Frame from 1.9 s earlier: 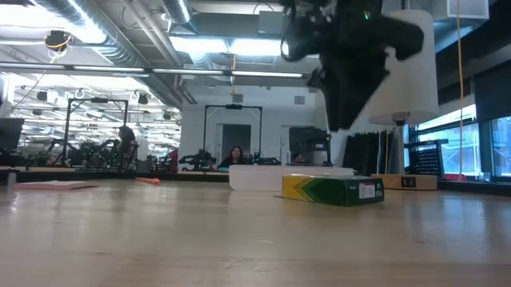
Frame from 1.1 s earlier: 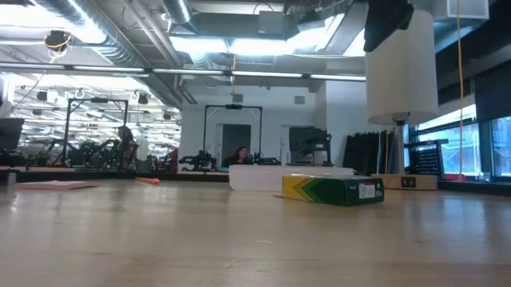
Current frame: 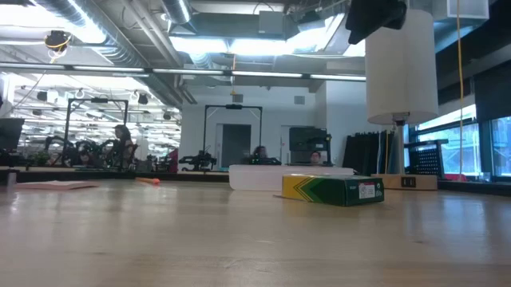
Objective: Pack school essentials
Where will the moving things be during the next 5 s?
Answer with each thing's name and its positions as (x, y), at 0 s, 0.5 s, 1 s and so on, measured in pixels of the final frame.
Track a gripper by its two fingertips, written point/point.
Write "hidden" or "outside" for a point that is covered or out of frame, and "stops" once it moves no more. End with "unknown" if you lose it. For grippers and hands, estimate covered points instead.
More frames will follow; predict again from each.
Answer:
green and yellow crayon box: (333, 190) (333, 190) (333, 190) (333, 190) (333, 190) (333, 190) (332, 190) (331, 187) (327, 181) (324, 179) (322, 189)
robot's right gripper: (349, 30)/(352, 43) (348, 30)/(354, 55) (323, 52)/(341, 85) (319, 126)/(343, 141) (312, 166)/(337, 174) (311, 173)/(336, 178) (312, 169)/(340, 172) (308, 169)/(337, 173) (307, 172)/(336, 175) (303, 183)/(335, 187) (299, 177)/(330, 183)

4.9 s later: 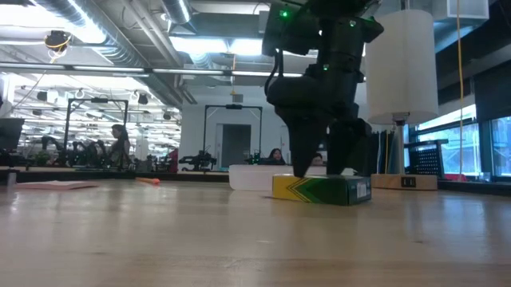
green and yellow crayon box: (322, 189) (320, 189) (318, 189) (317, 189) (316, 189) (315, 188) (313, 187) (312, 186) (310, 183) (307, 180) (298, 161)
robot's right gripper: (299, 177)/(330, 183) (300, 176)/(330, 184) (304, 179)/(327, 185) (305, 185)/(323, 184) (305, 188)/(321, 185) (302, 187)/(317, 183) (301, 186)/(315, 184) (302, 186)/(315, 184) (299, 185)/(313, 183) (299, 185)/(313, 183) (283, 159)/(297, 161)

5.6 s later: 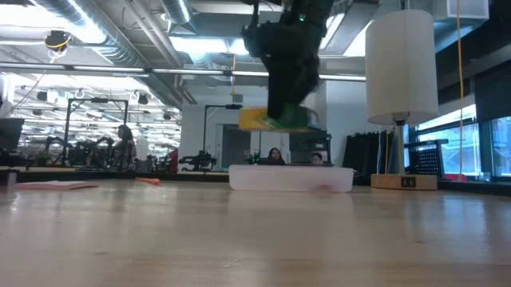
green and yellow crayon box: (279, 119) (270, 118) (264, 118) (265, 130) (273, 153) (277, 165) (277, 167) (277, 167) (276, 167) (275, 175) (275, 175)
robot's right gripper: (271, 117)/(282, 121) (267, 115)/(271, 115) (260, 115)/(260, 114) (269, 134)/(268, 131) (274, 156)/(269, 152) (277, 168)/(271, 163) (276, 168)/(270, 163) (275, 168)/(271, 163) (275, 167)/(270, 163) (273, 167)/(267, 161) (265, 152)/(260, 148)

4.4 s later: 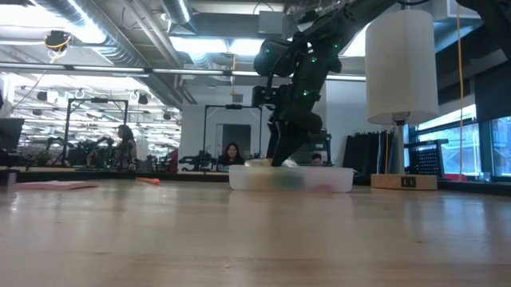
robot's left gripper: outside outside outside outside outside (145, 9)/(145, 9) (137, 14)/(137, 14) (115, 63)/(115, 63) (155, 101)/(155, 101) (163, 124)/(163, 124) (164, 140)/(164, 140)
robot's right gripper: (273, 167)/(268, 161) (266, 155)/(261, 150) (262, 126)/(261, 127) (241, 98)/(242, 103) (216, 76)/(222, 86) (173, 48)/(190, 66) (163, 88)/(184, 102) (192, 82)/(206, 93) (255, 56)/(257, 71) (301, 49)/(294, 71) (298, 50)/(291, 70)

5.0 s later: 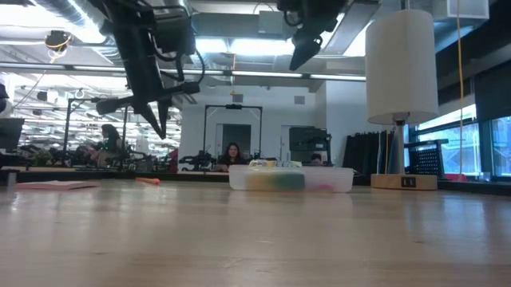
robot's left gripper: (164, 140)/(164, 140) (163, 141)/(163, 141) (160, 141)/(160, 141) (158, 141)/(158, 141) (164, 139)/(164, 139) (158, 139)/(169, 136) (146, 153)/(169, 146) (149, 171)/(171, 164) (149, 162)/(173, 157) (145, 170)/(169, 167) (146, 180)/(170, 177)
robot's right gripper: (298, 50)/(291, 70) (285, 58)/(289, 72) (283, 56)/(288, 71) (283, 57)/(288, 71) (283, 57)/(288, 71) (283, 57)/(288, 71) (283, 57)/(288, 71) (283, 57)/(288, 71) (283, 57)/(288, 71) (283, 57)/(288, 71) (278, 54)/(284, 69)

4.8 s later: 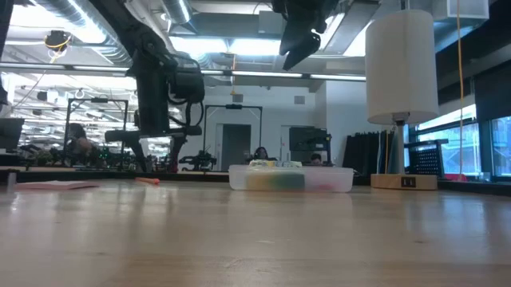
robot's left gripper: (147, 177)/(171, 174) (147, 179)/(171, 176) (144, 183)/(167, 180) (143, 185)/(166, 183) (129, 183)/(153, 183) (138, 183)/(160, 182) (140, 184)/(158, 183) (143, 184)/(152, 183) (144, 183)/(146, 183) (141, 185)/(143, 185) (136, 186)/(137, 186)

